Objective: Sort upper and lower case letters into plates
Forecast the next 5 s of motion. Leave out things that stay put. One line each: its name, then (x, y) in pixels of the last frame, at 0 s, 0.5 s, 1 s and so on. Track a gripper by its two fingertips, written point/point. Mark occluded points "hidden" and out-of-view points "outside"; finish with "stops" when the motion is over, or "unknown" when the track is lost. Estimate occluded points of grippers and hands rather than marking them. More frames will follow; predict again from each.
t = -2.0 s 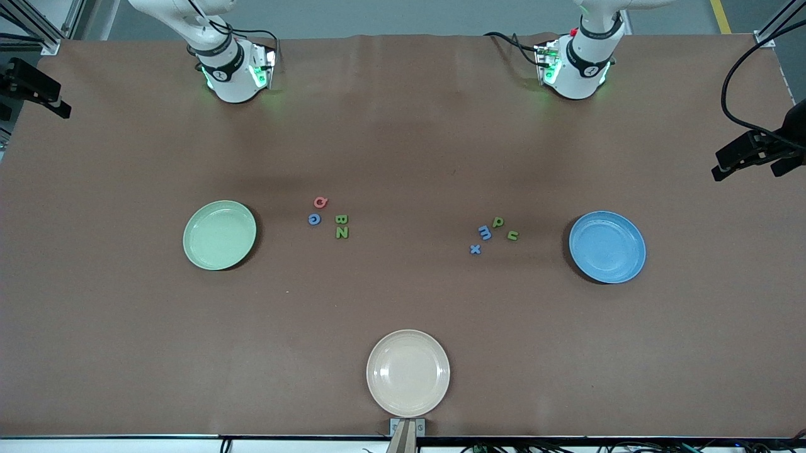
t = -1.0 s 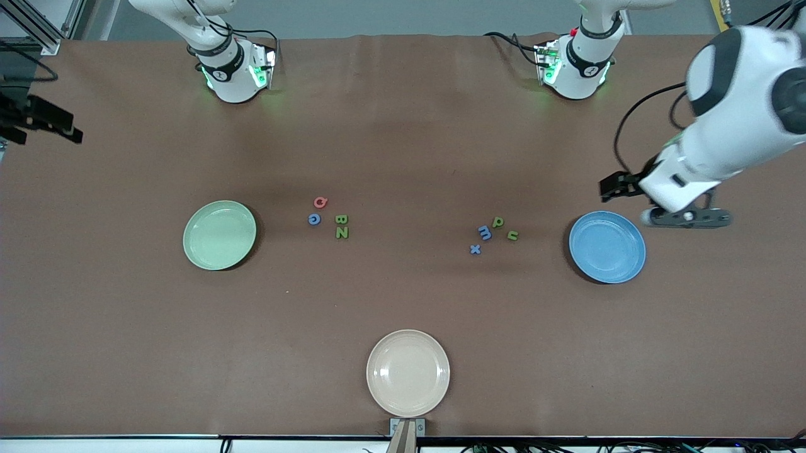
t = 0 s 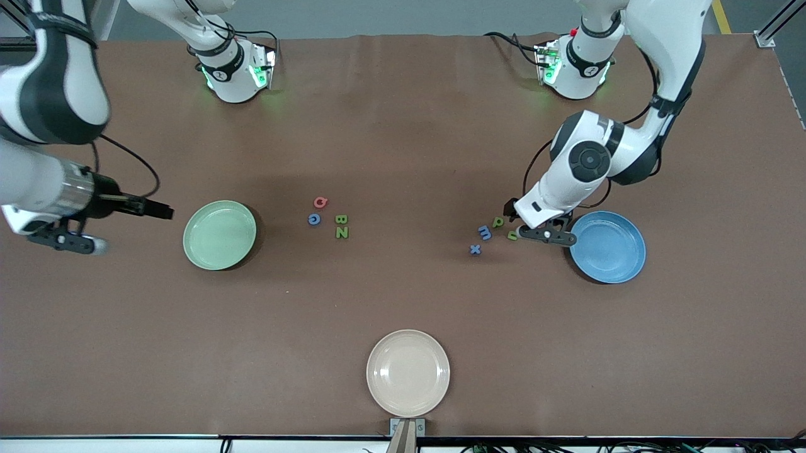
blue letter G: (314, 219) (314, 219) (314, 219) hidden hidden (311, 219) hidden hidden hidden hidden (218, 226)
robot's left gripper: (512, 219)/(546, 225) (506, 226)/(537, 235) (506, 231)/(528, 237) (507, 235)/(524, 239) (509, 237)/(520, 239) (514, 240)/(524, 241) (580, 241)/(591, 242) (622, 239)/(633, 242) (619, 242)/(628, 246) (620, 241)/(630, 245) (589, 240)/(621, 253)
robot's right gripper: (132, 206)/(170, 214) (212, 217)/(244, 229) (265, 212)/(292, 226) (292, 214)/(318, 228) (303, 214)/(322, 225) (310, 216)/(320, 221) (287, 218)/(297, 224) (219, 226)/(231, 229) (208, 226)/(219, 228) (208, 222)/(225, 226) (214, 216)/(244, 227)

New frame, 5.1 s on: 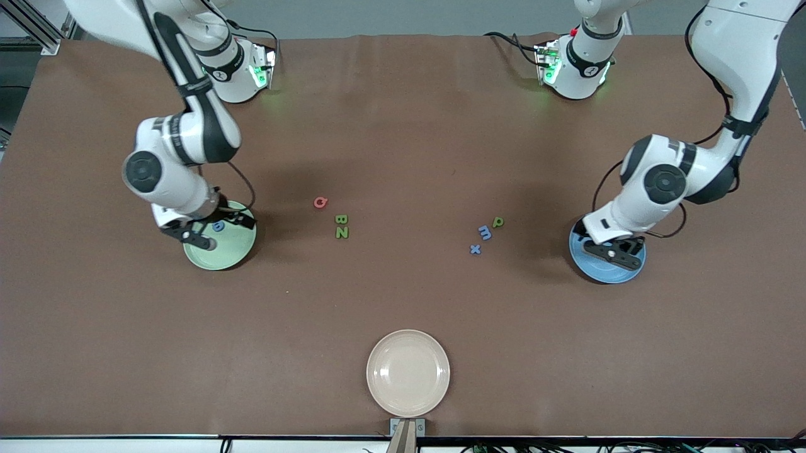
red letter Q: (320, 203) (320, 203) hidden (320, 203) (320, 203) (316, 203) (270, 213) (230, 222) hidden (232, 219) hidden
robot's left gripper: (582, 239)/(616, 252) (521, 224)/(554, 233) (496, 214)/(527, 224) (492, 220)/(516, 227) (494, 221)/(509, 225) (496, 222)/(505, 224) (511, 232)/(521, 234) (568, 246)/(578, 248) (608, 240)/(619, 243) (609, 231)/(618, 234) (588, 231)/(618, 241)
robot's right gripper: (222, 214)/(251, 226) (285, 196)/(311, 212) (305, 196)/(325, 210) (310, 194)/(329, 206) (313, 194)/(328, 204) (316, 197)/(324, 203) (268, 210)/(278, 215) (227, 217)/(237, 221) (216, 219)/(226, 222) (223, 215)/(236, 218) (212, 215)/(241, 224)

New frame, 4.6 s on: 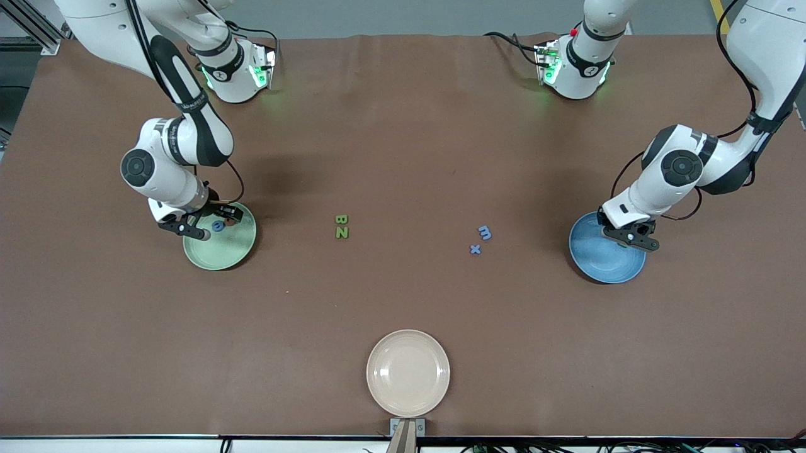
green letter B: (341, 219) (341, 219) (341, 219) (341, 219) (341, 219) (341, 219) (341, 219) (327, 226) (267, 234) hidden hidden
robot's left gripper: (607, 230)/(620, 235) (576, 231)/(611, 240) (519, 229)/(552, 222) (480, 236)/(507, 220) (476, 237)/(501, 222) (475, 237)/(495, 225) (480, 235)/(490, 230) (487, 241)/(494, 237) (538, 252)/(548, 250) (588, 255)/(598, 254) (607, 254)/(617, 255)
robot's right gripper: (220, 213)/(239, 218) (219, 216)/(248, 227) (276, 210)/(308, 217) (315, 214)/(346, 215) (330, 214)/(360, 213) (334, 218)/(359, 217) (340, 219)/(353, 219) (322, 222)/(334, 222) (254, 234)/(267, 233) (221, 237)/(234, 236) (223, 233)/(235, 232)

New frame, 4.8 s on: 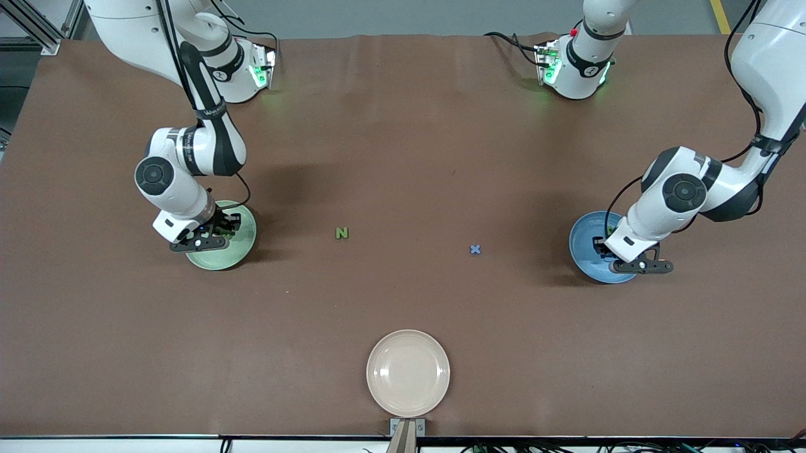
robot's left gripper: (603, 255)/(613, 255) (606, 254)/(616, 255) (603, 255)/(621, 256) (573, 257)/(607, 258) (507, 249)/(541, 247) (472, 249)/(505, 246) (461, 251)/(493, 248) (466, 251)/(486, 249) (470, 251)/(483, 250) (478, 251)/(487, 250) (527, 253)/(537, 252)
robot's right gripper: (220, 234)/(232, 233) (223, 231)/(240, 228) (218, 226)/(251, 222) (253, 229)/(287, 230) (301, 236)/(334, 234) (315, 237)/(347, 234) (327, 232)/(357, 229) (331, 233)/(355, 231) (338, 233)/(349, 232) (291, 242)/(302, 242) (221, 252)/(234, 250)

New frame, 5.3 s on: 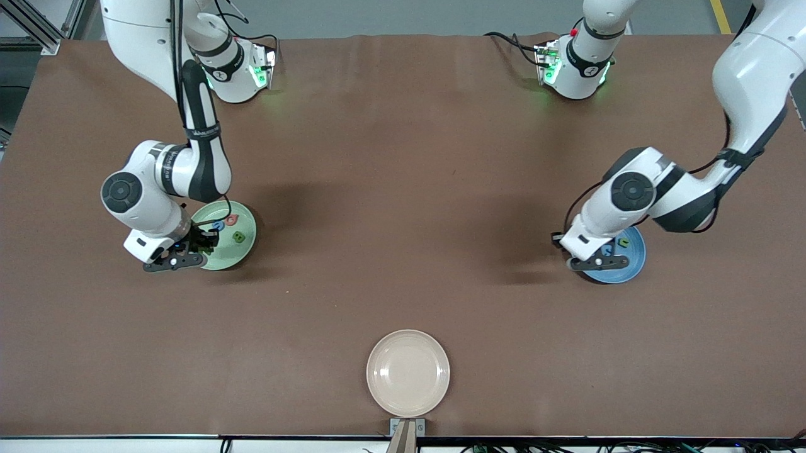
robot's left gripper: (563, 248)/(573, 248) (593, 237)/(603, 238) (591, 239)/(601, 239) (590, 240)/(603, 241) (583, 242)/(617, 245) (586, 246)/(621, 248) (589, 250)/(624, 251) (593, 244)/(628, 247) (626, 234)/(662, 238) (666, 220)/(706, 220) (679, 220)/(719, 218)
robot's right gripper: (199, 251)/(212, 249) (206, 249)/(218, 247) (213, 247)/(223, 245) (204, 248)/(231, 242) (189, 257)/(221, 253) (147, 254)/(186, 252) (113, 248)/(156, 250) (97, 238)/(142, 238) (81, 212)/(127, 213) (75, 199)/(122, 200) (68, 190)/(116, 192)

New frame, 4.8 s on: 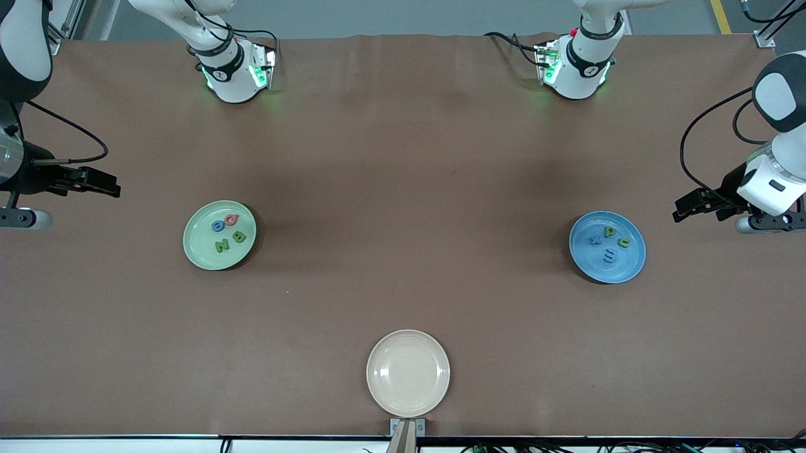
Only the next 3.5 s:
robot's left gripper: (677, 220)/(716, 218) (677, 222)/(718, 221) (683, 224)/(726, 224) (699, 210)/(745, 210) (704, 191)/(754, 191) (700, 171)/(751, 169) (712, 170)/(767, 169) (710, 170)/(765, 169)
robot's right gripper: (69, 192)/(118, 193) (68, 189)/(116, 191) (62, 188)/(111, 189) (45, 187)/(95, 189) (52, 172)/(101, 174) (41, 142)/(91, 143) (33, 125)/(85, 125) (16, 120)/(71, 120)

